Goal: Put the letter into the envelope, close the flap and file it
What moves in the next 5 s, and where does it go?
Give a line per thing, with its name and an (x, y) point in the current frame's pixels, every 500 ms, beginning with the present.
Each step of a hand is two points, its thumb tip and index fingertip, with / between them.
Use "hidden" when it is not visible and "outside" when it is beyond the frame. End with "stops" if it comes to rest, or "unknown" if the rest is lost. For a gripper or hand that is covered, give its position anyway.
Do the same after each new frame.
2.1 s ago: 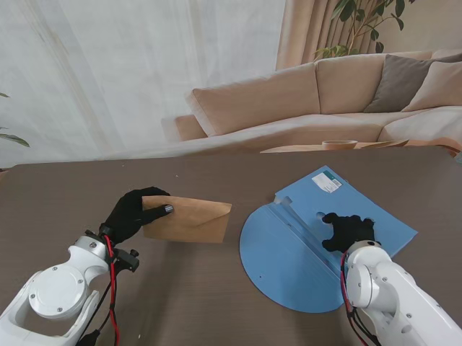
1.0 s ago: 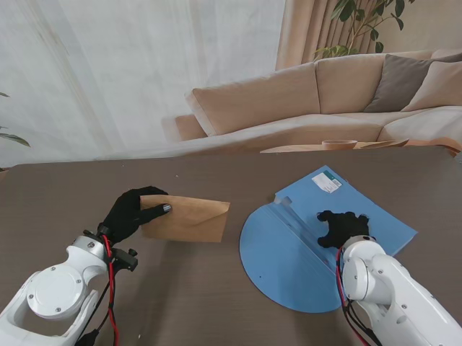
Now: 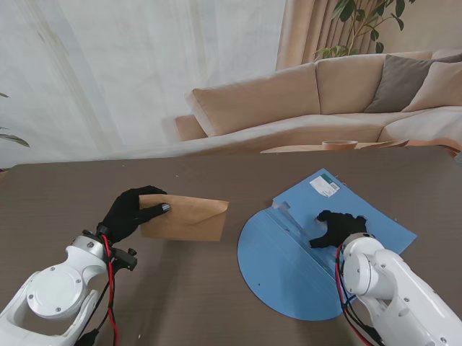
right robot hand: (310, 244)/(318, 218) (313, 242)/(317, 216) (313, 239)/(317, 217) (310, 241)/(318, 219) (309, 245)/(315, 219) (312, 247)/(314, 218) (315, 246)/(313, 218) (315, 245)/(313, 218) (315, 244)/(314, 217) (317, 239)/(315, 214) (318, 237)/(315, 212)

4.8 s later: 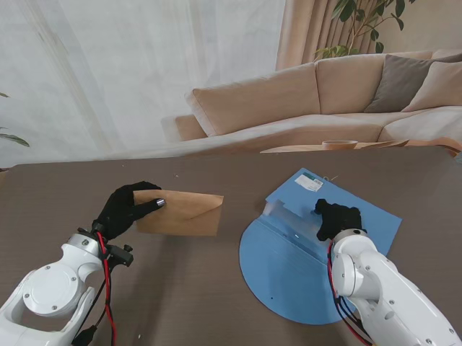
brown paper envelope: (178, 213) (178, 213) (178, 212) (180, 217) (201, 222) (232, 226) (246, 212) (259, 218) (265, 218) (264, 221) (267, 218)
blue expanding file folder: (315, 247) (314, 250) (310, 255) (305, 255) (295, 253) (280, 250) (272, 251) (269, 252) (267, 252) stops
left robot hand: (164, 202)/(164, 192) (164, 202)/(164, 192) (164, 202)/(164, 192) (166, 206)/(167, 197) (187, 213)/(188, 203) (220, 218)/(222, 208) (234, 208)/(238, 200) (250, 213)/(253, 206) (256, 211)/(261, 207) (255, 216)/(260, 212) (261, 215)/(265, 210)
right robot hand: (318, 236)/(315, 211) (316, 237)/(313, 214) (314, 238)/(311, 215) (312, 231)/(309, 212) (307, 220)/(305, 205) (300, 209)/(298, 198) (292, 210)/(289, 200) (287, 210)/(286, 199) stops

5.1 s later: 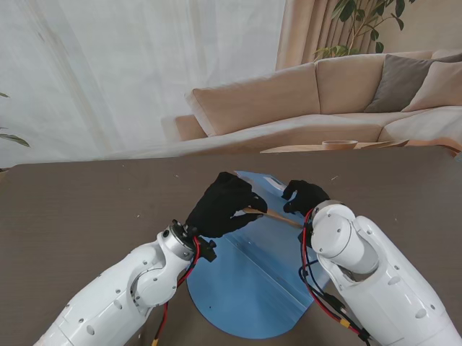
brown paper envelope: (267, 218) (271, 221) (280, 224) (285, 224) (286, 224) (287, 225) (287, 229) (286, 234) (285, 233) hidden (285, 233)
left robot hand: (262, 215)/(266, 210) (263, 220)/(269, 215) (266, 228)/(275, 222) (269, 234)/(278, 227) (262, 235)/(268, 231) (254, 236)/(262, 226) (226, 232)/(235, 210) (200, 228)/(208, 204) (189, 229)/(197, 205) (174, 234)/(178, 203) (165, 245)/(167, 212)
right robot hand: (284, 208)/(283, 197) (284, 207)/(283, 195) (281, 206)/(281, 194) (281, 206)/(281, 194) (282, 206)/(282, 194) (281, 207)/(280, 195) (274, 216)/(274, 201) (260, 227)/(264, 206) (250, 223)/(258, 200) (224, 224)/(228, 194) (209, 240)/(208, 205)

